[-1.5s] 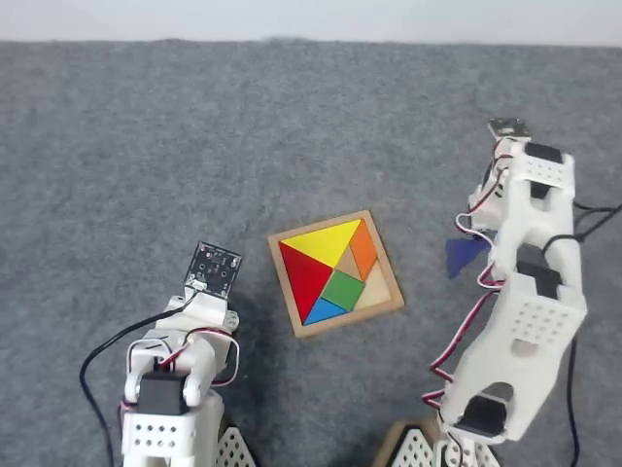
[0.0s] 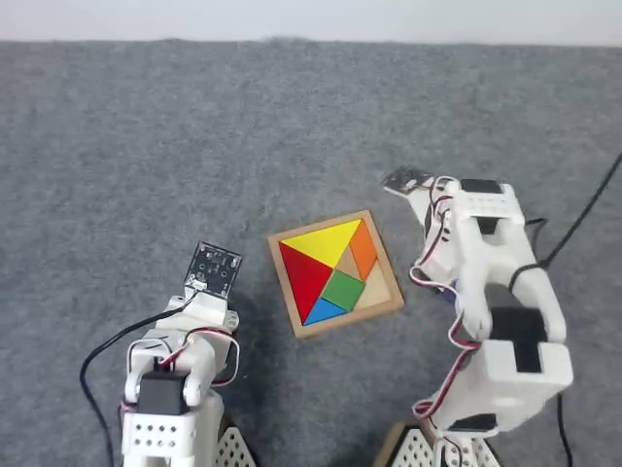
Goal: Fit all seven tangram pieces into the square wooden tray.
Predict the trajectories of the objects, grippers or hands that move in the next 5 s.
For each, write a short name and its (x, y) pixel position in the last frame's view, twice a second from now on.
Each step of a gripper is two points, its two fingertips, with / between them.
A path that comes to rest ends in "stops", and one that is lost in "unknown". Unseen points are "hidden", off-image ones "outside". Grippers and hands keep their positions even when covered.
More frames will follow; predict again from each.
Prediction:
purple triangle tangram piece: (464, 278) (460, 277) (457, 277) (454, 277) (438, 273) (404, 273) (375, 290) stops
right gripper: (476, 272)/(449, 282) (473, 271)/(446, 282) (469, 270)/(443, 281) (466, 270)/(441, 280) (449, 265)/(425, 274) (416, 263)/(392, 269) (388, 277)/(363, 279) (385, 278)/(360, 280) (386, 274)/(360, 277) (377, 270)/(362, 276) (377, 279)/(366, 284)

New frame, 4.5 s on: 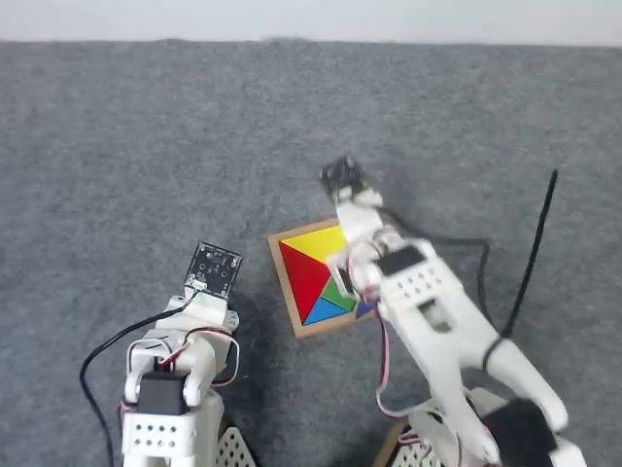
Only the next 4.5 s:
right gripper: (377, 270)/(362, 276) (377, 279)/(366, 284) (389, 270)/(378, 273) (396, 289)/(385, 294) (396, 297)/(385, 302) (407, 295)/(396, 300) (426, 291)/(416, 295) (451, 299)/(441, 301) (474, 311)/(465, 312) (475, 312)/(465, 313)

